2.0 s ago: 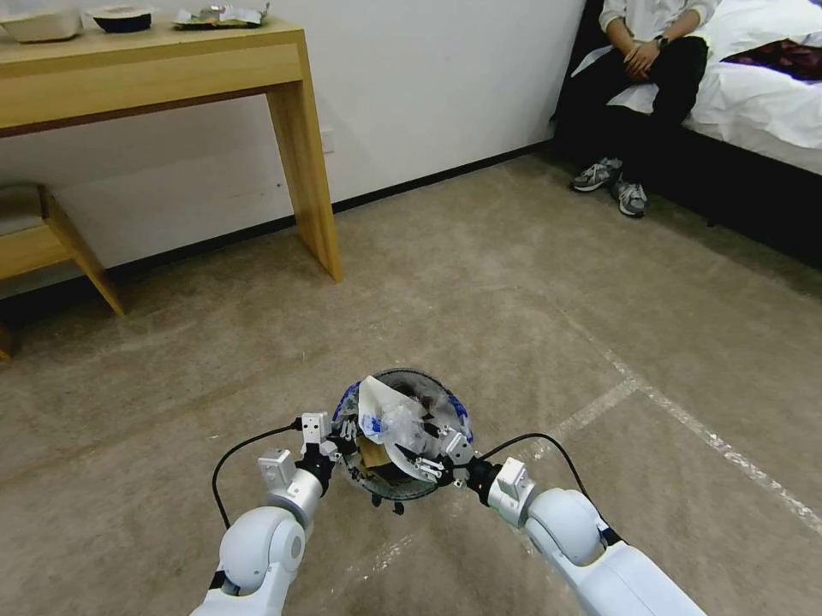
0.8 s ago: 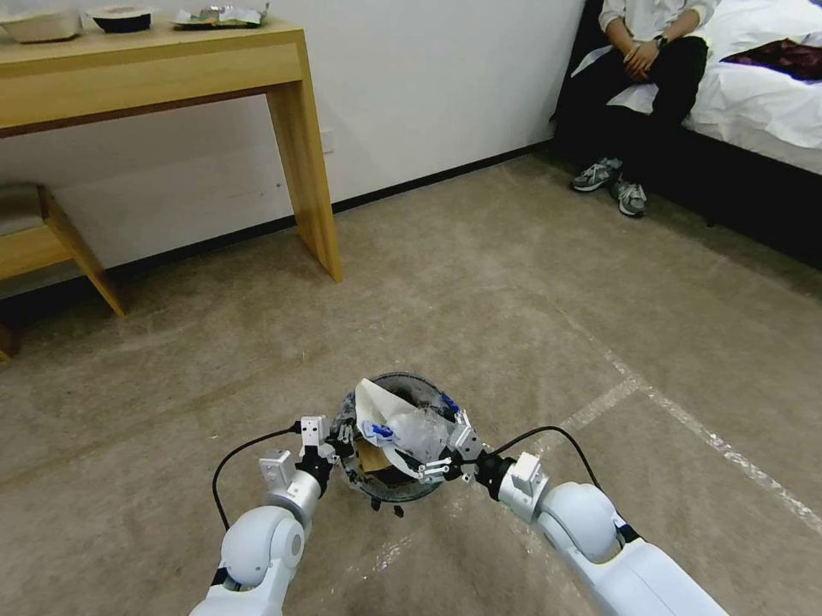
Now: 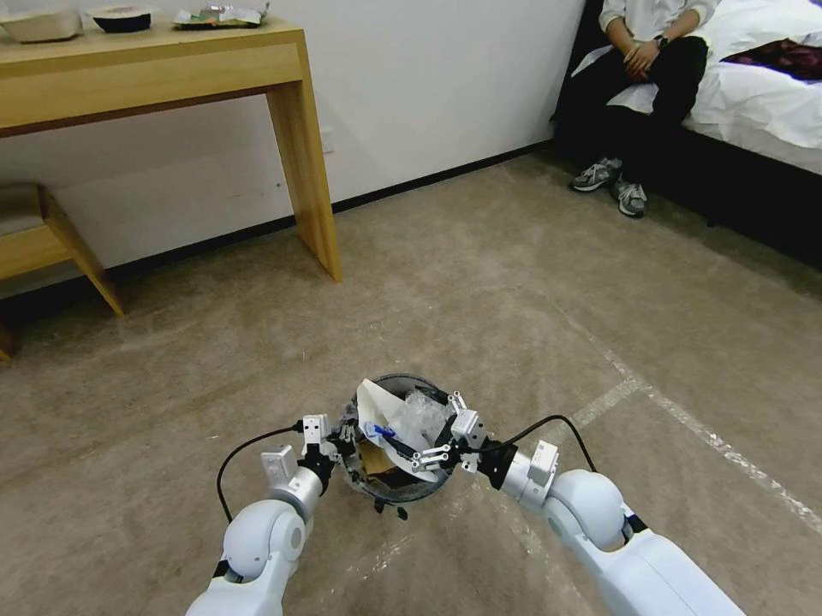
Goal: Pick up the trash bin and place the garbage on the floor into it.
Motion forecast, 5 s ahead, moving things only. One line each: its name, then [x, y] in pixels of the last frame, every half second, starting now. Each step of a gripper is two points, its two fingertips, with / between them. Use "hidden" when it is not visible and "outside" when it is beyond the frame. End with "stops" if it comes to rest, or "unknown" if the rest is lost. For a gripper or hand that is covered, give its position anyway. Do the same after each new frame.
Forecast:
robot's left gripper: [356, 413]/[356, 413] [351, 413]/[352, 413] [352, 413]/[352, 413] [354, 412]/[354, 412] [354, 412]/[354, 412] [356, 410]/[356, 410] [348, 420]/[349, 420] [348, 421]/[349, 421] [348, 423]/[349, 423] stops
robot's right gripper: [420, 388]/[387, 436] [412, 390]/[381, 442] [426, 389]/[395, 437] [441, 382]/[415, 430] [434, 385]/[412, 438] [433, 383]/[409, 438] [437, 371]/[411, 426] [442, 362]/[413, 417] [458, 363]/[426, 416] stops

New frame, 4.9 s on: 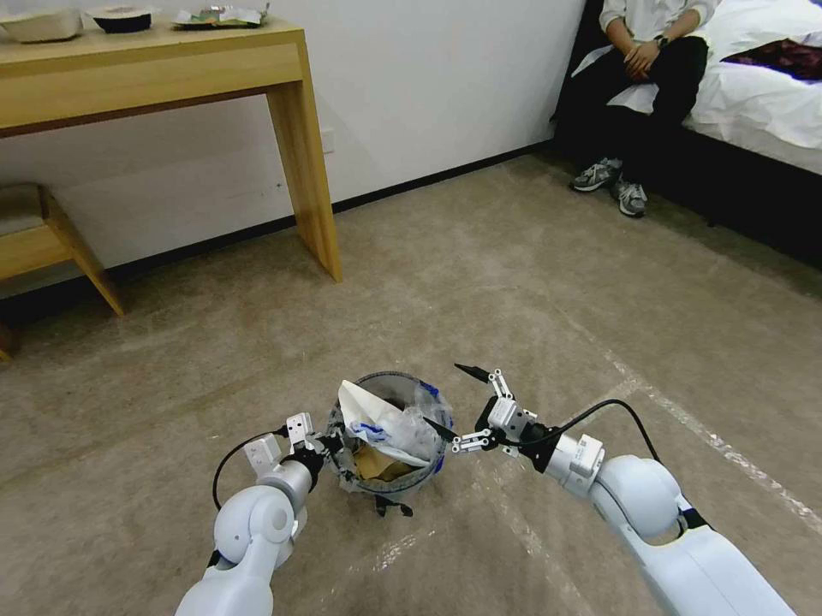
gray trash bin with liner: [390, 438] [390, 439] [389, 440] [389, 438] [388, 431] [388, 427] [392, 423] stops
robot's left gripper: [343, 422]/[344, 422] [342, 426]/[343, 426] [343, 428]/[343, 427] [344, 427]/[344, 427] [344, 429]/[344, 429] [343, 430]/[349, 428] [337, 429]/[364, 420] [333, 424]/[372, 413] [334, 419]/[372, 408] [326, 419]/[365, 408] [314, 409]/[356, 401]
robot's right gripper: [459, 366]/[428, 419] [468, 374]/[436, 427] [467, 375]/[436, 428] [468, 381]/[436, 433] [468, 382]/[436, 433] [470, 382]/[438, 433] [470, 386]/[439, 436] [470, 390]/[439, 441] [468, 393]/[437, 443] [469, 388]/[436, 436] [493, 368]/[452, 407]

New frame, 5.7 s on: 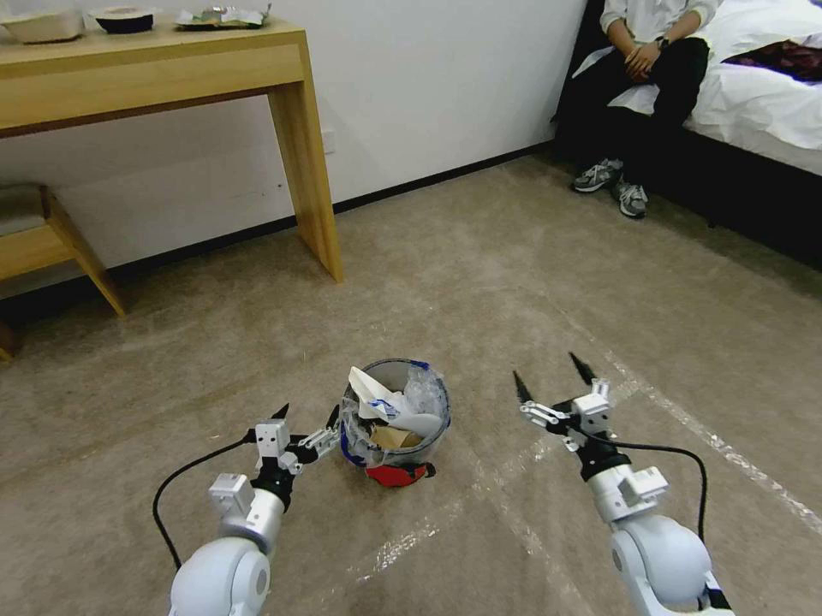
robot's left gripper: [285, 410]/[337, 410] [264, 413]/[322, 416] [226, 408]/[293, 410] [203, 394]/[275, 395] [207, 394]/[279, 394] stops
robot's right gripper: [578, 357]/[521, 374] [630, 363]/[563, 373] [679, 381]/[602, 382] [689, 390]/[610, 390] stops

